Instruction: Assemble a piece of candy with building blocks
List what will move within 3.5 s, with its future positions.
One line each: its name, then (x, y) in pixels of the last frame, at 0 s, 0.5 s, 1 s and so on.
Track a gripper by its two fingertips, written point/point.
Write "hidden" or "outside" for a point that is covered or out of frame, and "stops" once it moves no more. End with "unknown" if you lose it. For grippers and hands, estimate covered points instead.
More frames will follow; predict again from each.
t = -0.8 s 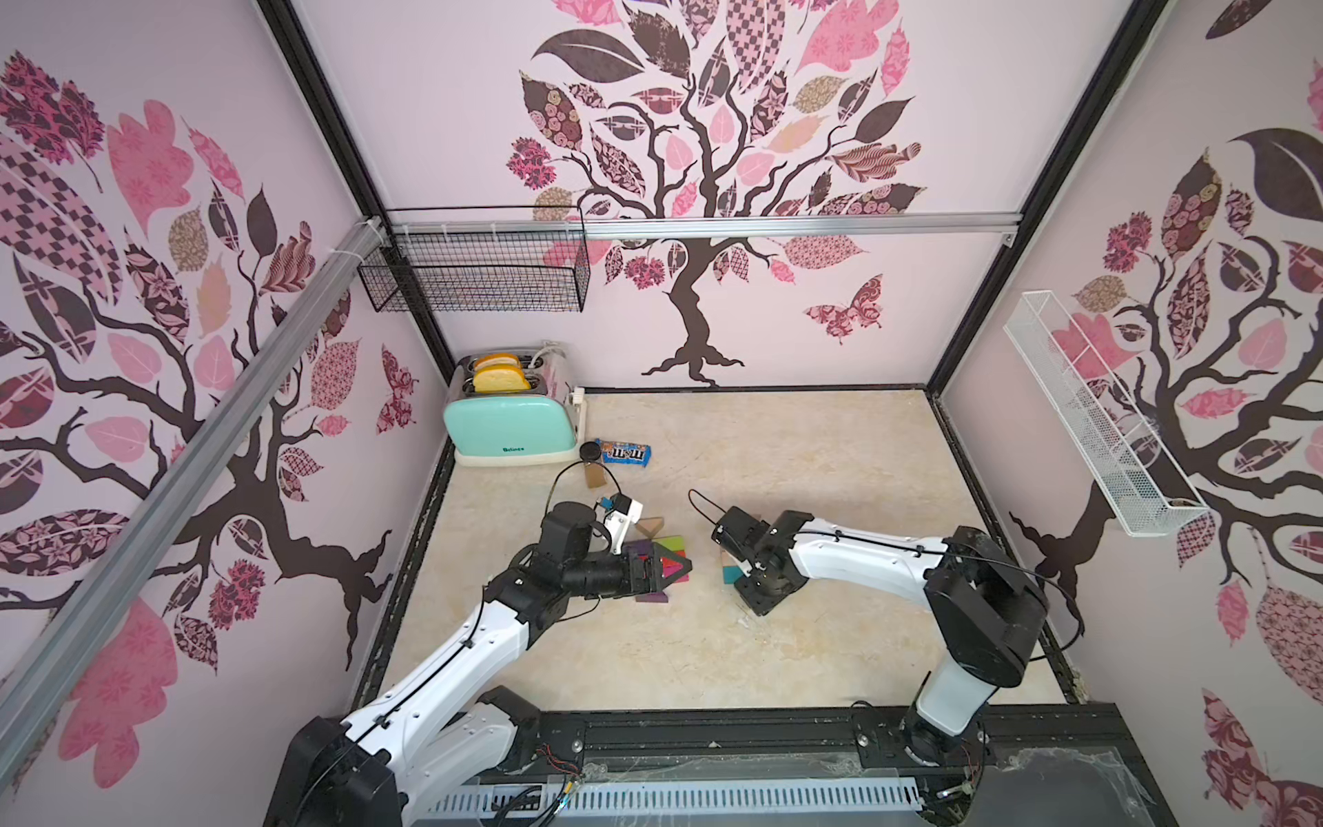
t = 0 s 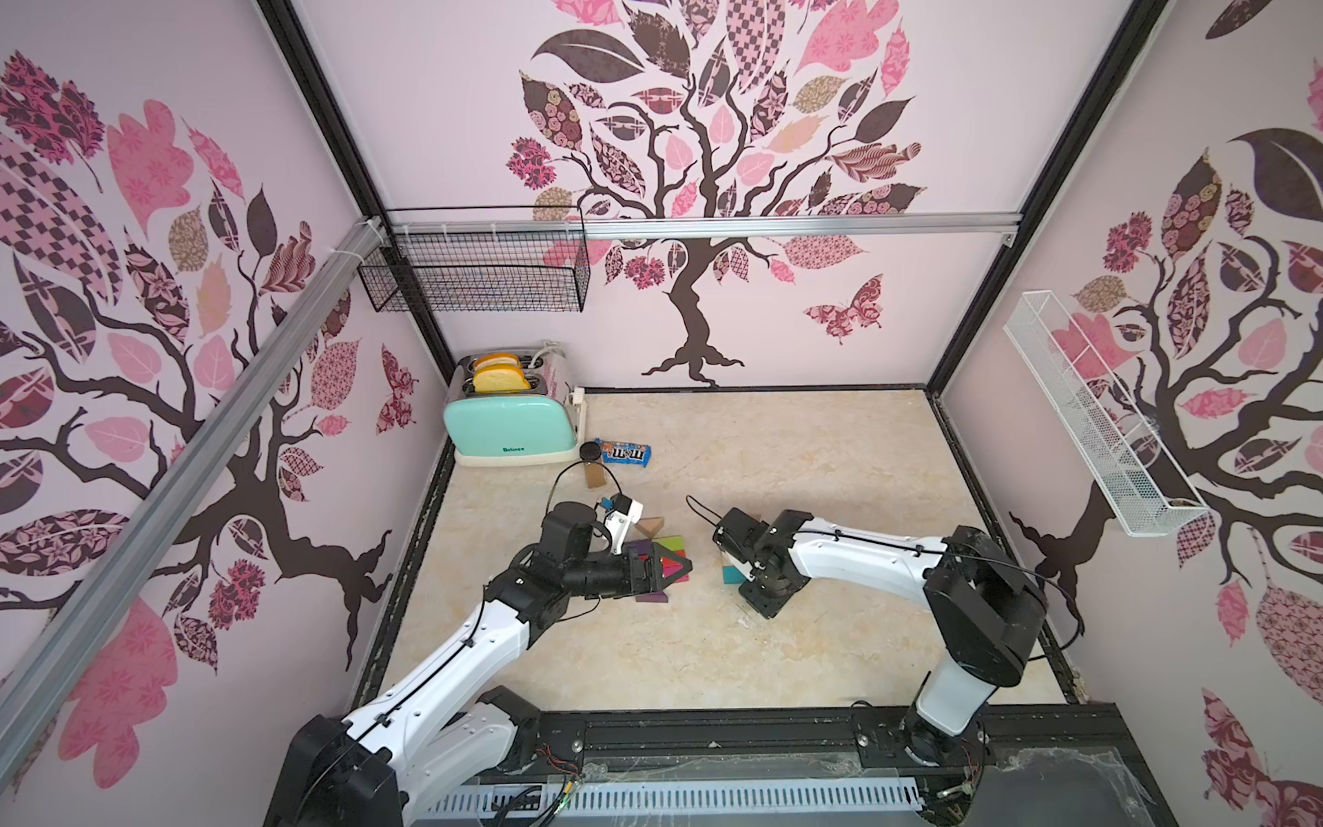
robot's left gripper: (660, 575)/(691, 568) (660, 575)/(691, 568) (660, 575)/(691, 568) (660, 575)/(691, 568) (659, 573)/(691, 566) (559, 491)/(612, 482) (478, 530)/(528, 512) (496, 505)/(545, 492)
robot's right gripper: (764, 604)/(777, 589) (766, 601)/(778, 586) (768, 597)/(780, 582) (772, 594)/(784, 578) (767, 590)/(781, 575) (814, 516)/(867, 508) (830, 515)/(877, 513) (844, 490)/(892, 493)

